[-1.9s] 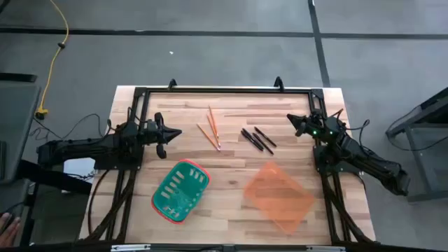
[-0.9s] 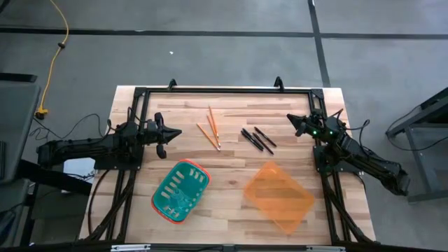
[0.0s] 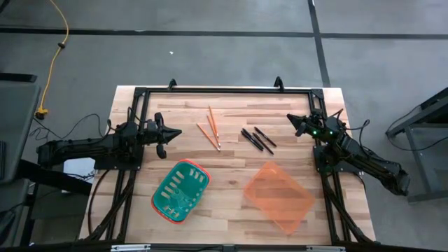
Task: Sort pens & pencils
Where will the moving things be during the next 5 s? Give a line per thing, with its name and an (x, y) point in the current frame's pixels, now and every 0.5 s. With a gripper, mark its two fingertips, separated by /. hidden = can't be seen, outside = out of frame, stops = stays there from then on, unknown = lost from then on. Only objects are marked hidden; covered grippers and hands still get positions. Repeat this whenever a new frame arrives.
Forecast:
robot's left gripper: (182, 132)/(182, 132) (182, 131)/(182, 131) (180, 128)/(180, 128) (176, 121)/(176, 121) (184, 118)/(184, 118) (200, 126)/(201, 127) (202, 135)/(205, 139) (208, 130)/(208, 134) (209, 132)/(209, 138) (210, 134)/(209, 140) (210, 136)/(209, 141)

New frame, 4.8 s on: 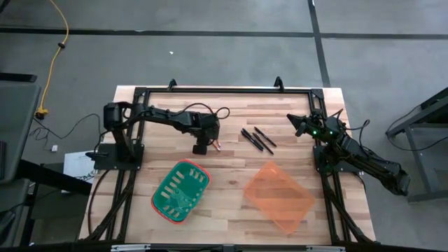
orange pencil: (209, 137) (208, 137) (207, 136) (206, 135) (204, 139) (197, 147) (191, 159) (186, 174) (182, 187) (180, 191) (178, 193)
robot's left gripper: (210, 136)/(209, 141) (210, 138)/(209, 141) (208, 140)/(208, 140) (208, 137)/(208, 138) (206, 140)/(206, 140) (198, 145)/(198, 145) (190, 166)/(190, 166) (187, 174)/(187, 174) (183, 189)/(183, 189) stops

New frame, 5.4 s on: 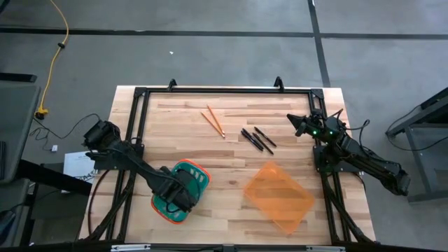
robot's left gripper: (178, 186)/(182, 190) (187, 167)/(192, 172) (203, 148)/(207, 153) (211, 128)/(215, 132) (216, 125)/(218, 130) (215, 127)/(213, 132) (215, 126)/(213, 131) (215, 127)/(213, 132) (215, 126)/(213, 131) (215, 127)/(213, 132) (219, 126)/(218, 132)

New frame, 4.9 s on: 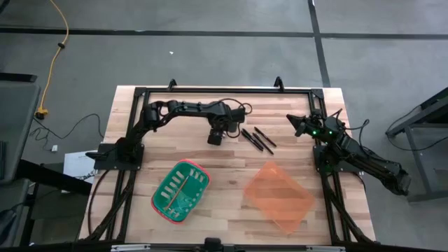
orange pencil: (213, 125) (213, 126) (211, 130) (210, 134) (211, 137) (207, 150) hidden hidden hidden (177, 193) (176, 194)
robot's left gripper: (218, 127)/(217, 132) (218, 129)/(218, 135) (218, 134)/(218, 134) (219, 135)/(219, 135) (218, 132)/(218, 132) (216, 151)/(216, 152) (204, 169)/(204, 169) (197, 176)/(197, 176) (186, 179)/(186, 179) (183, 183)/(183, 183) (181, 185)/(182, 186)

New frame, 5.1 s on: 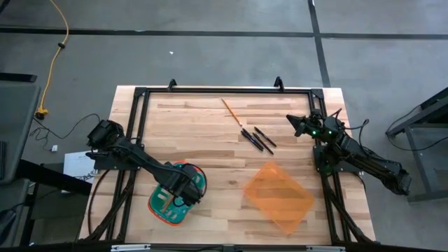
robot's left gripper: (180, 184)/(183, 187) (180, 174)/(185, 181) (200, 149)/(202, 154) (208, 144)/(208, 146) (216, 146)/(216, 146) (216, 125)/(217, 126) (215, 122)/(215, 123) (209, 122)/(209, 122) (198, 123)/(198, 124) (194, 123)/(194, 123) (194, 123)/(194, 123)
robot's right gripper: (286, 116)/(286, 116) (286, 116)/(286, 116) (286, 116)/(286, 116) (286, 116)/(286, 116) (286, 116)/(286, 116) (283, 116)/(283, 116) (275, 122)/(275, 121) (265, 118)/(265, 118) (261, 126)/(261, 125) (263, 129)/(265, 127) (262, 134)/(267, 129)

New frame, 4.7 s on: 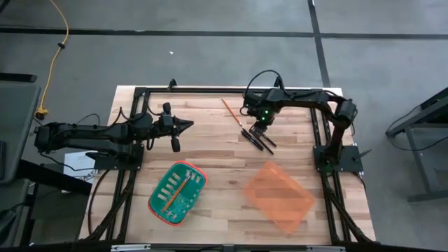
black pen: (265, 137) (265, 137) (265, 137) (267, 136) (261, 131) (262, 153) (272, 177) (274, 195) stops
robot's right gripper: (261, 131)/(263, 127) (262, 137)/(267, 132) (265, 139)/(269, 136) (268, 138)/(269, 137) (262, 132)/(262, 132) (263, 154)/(263, 154) (271, 177)/(272, 177) (274, 194)/(274, 194) (271, 192)/(274, 190) (264, 172)/(267, 169) (260, 147)/(263, 144)

